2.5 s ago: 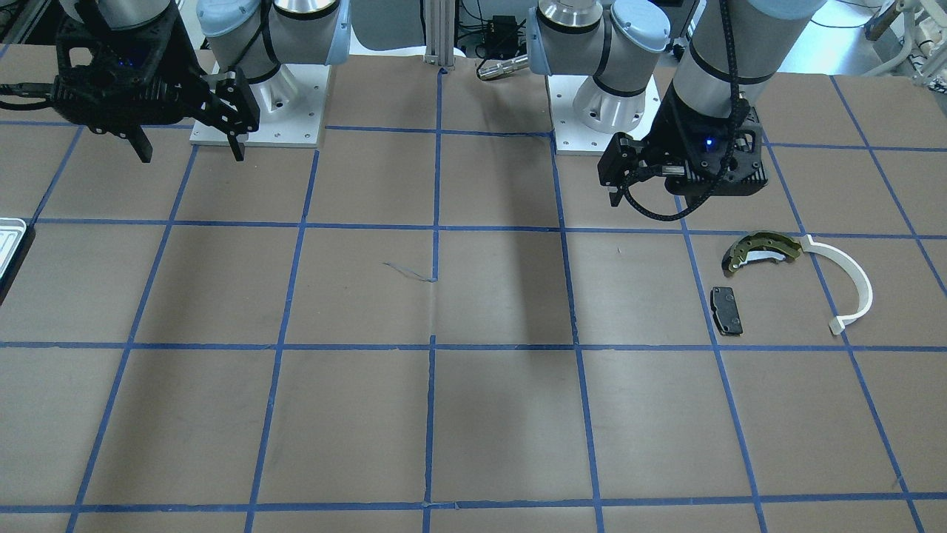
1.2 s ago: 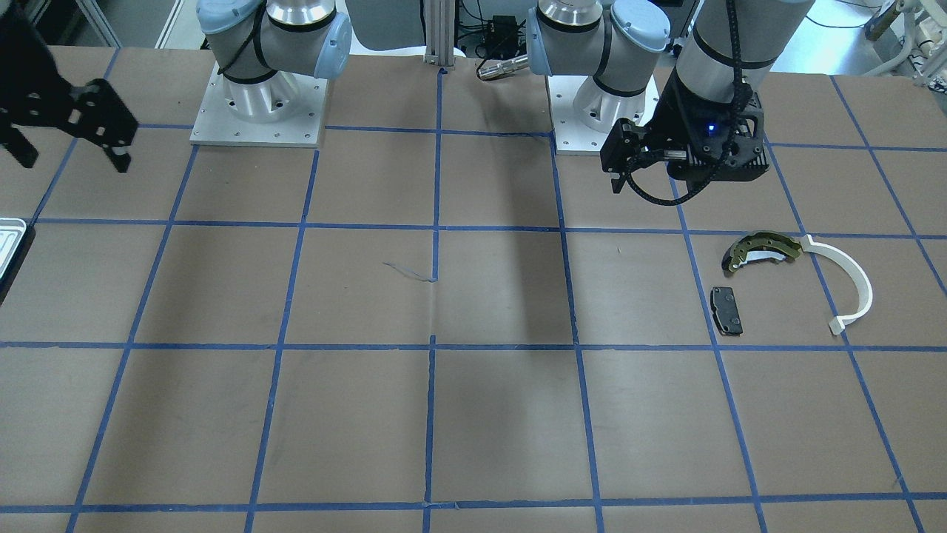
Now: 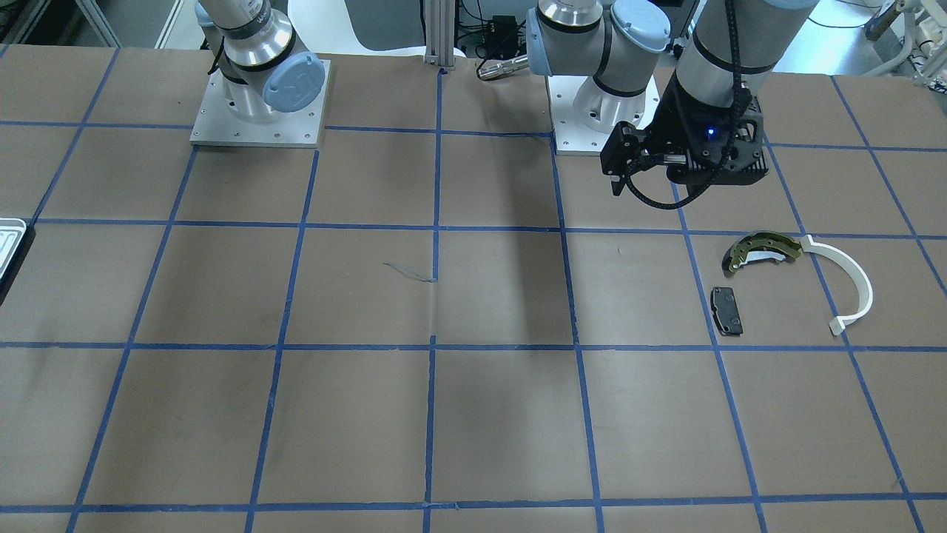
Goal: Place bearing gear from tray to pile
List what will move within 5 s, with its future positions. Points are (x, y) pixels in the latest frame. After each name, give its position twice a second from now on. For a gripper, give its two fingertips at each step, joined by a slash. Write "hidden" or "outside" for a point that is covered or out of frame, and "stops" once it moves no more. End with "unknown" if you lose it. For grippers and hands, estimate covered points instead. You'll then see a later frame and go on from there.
robot's right gripper: outside outside outside outside outside outside outside outside (165, 338)/(154, 337) (372, 321)/(362, 322) (459, 313)/(450, 314)

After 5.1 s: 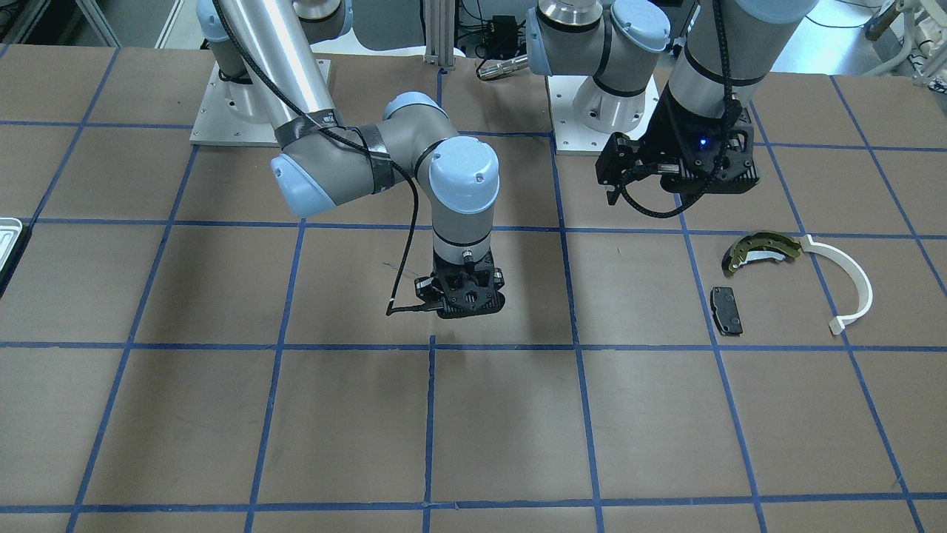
robot's left gripper: (678, 202)/(612, 201) (678, 209)/(612, 209) (650, 241)/(587, 245) (557, 282)/(499, 287) (496, 307)/(442, 311) (486, 313)/(435, 318) (478, 316)/(443, 319) (474, 319)/(446, 321) (466, 322)/(459, 323) (508, 334)/(500, 335) (646, 325)/(637, 324)
robot's right gripper: (464, 312)/(454, 314) (430, 316)/(383, 322) (205, 331)/(134, 341) (18, 315)/outside outside outside outside outside outside outside outside

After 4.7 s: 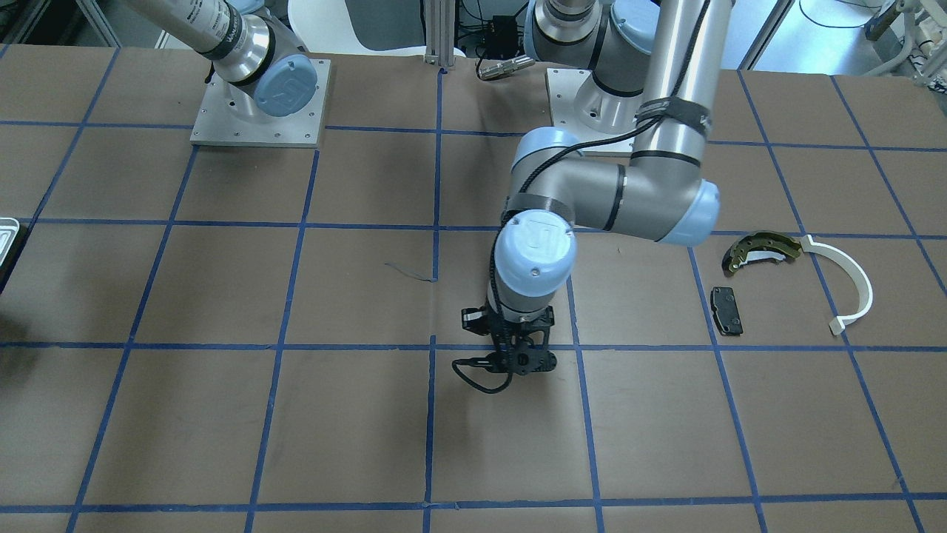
robot's left gripper: (552, 336)/(543, 335) (690, 318)/(681, 316) (767, 297)/(758, 296) (783, 299)/(775, 298) (778, 297)/(770, 296) (773, 302)/(766, 301) (786, 305)/(755, 300) (791, 315)/(737, 308) (715, 322)/(657, 318) (604, 321)/(547, 316) (526, 320)/(472, 311)
robot's right gripper: outside outside (187, 351)/(170, 348) (364, 334)/(349, 331) (462, 318)/(448, 316) (459, 322)/(415, 317) (293, 307)/(223, 307) (236, 209)/(155, 205) (266, 172)/(183, 176) (265, 166)/(181, 172) (249, 165)/(164, 168)

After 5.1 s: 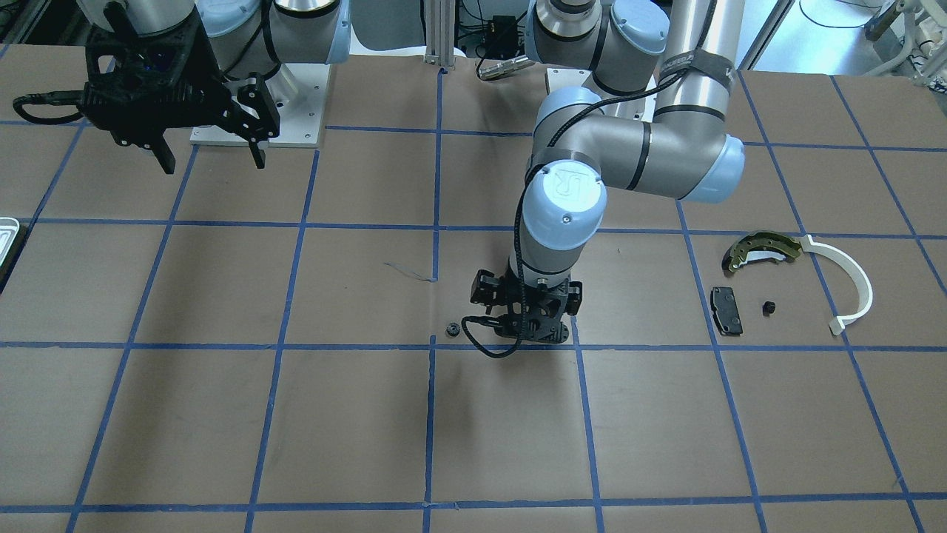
robot's left gripper: (516, 322)/(462, 313) (485, 326)/(435, 316) (477, 333)/(436, 325) (470, 335)/(441, 329) (468, 339)/(455, 337) (525, 349)/(510, 347) (628, 341)/(613, 340) (739, 330)/(724, 329) (821, 304)/(808, 303) (817, 314)/(805, 313) (800, 319)/(788, 317)
robot's right gripper: (243, 165)/(159, 168) (235, 168)/(153, 164) (226, 169)/(145, 163) (224, 169)/(142, 163) (227, 168)/(146, 162) (227, 167)/(149, 155) (228, 161)/(150, 149) (233, 159)/(155, 147) (239, 160)/(161, 150) stops

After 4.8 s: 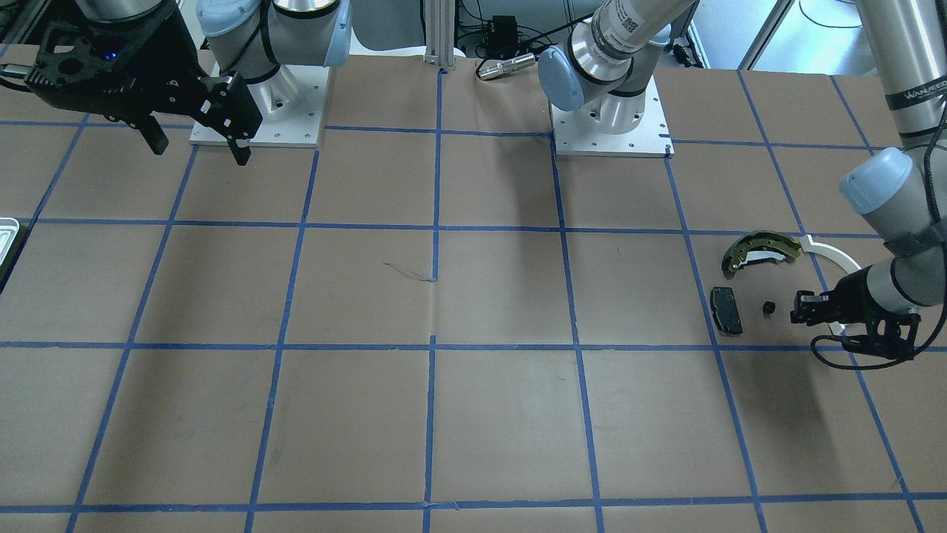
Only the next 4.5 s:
robot's left gripper: (805, 320)/(792, 318) (800, 315)/(788, 313) (782, 305)/(770, 303) (786, 307)/(774, 305) (799, 307)/(765, 301) (814, 307)/(765, 296) (799, 302)/(739, 292) (743, 254)/(674, 246) (682, 215)/(613, 204) (674, 180)/(605, 169)

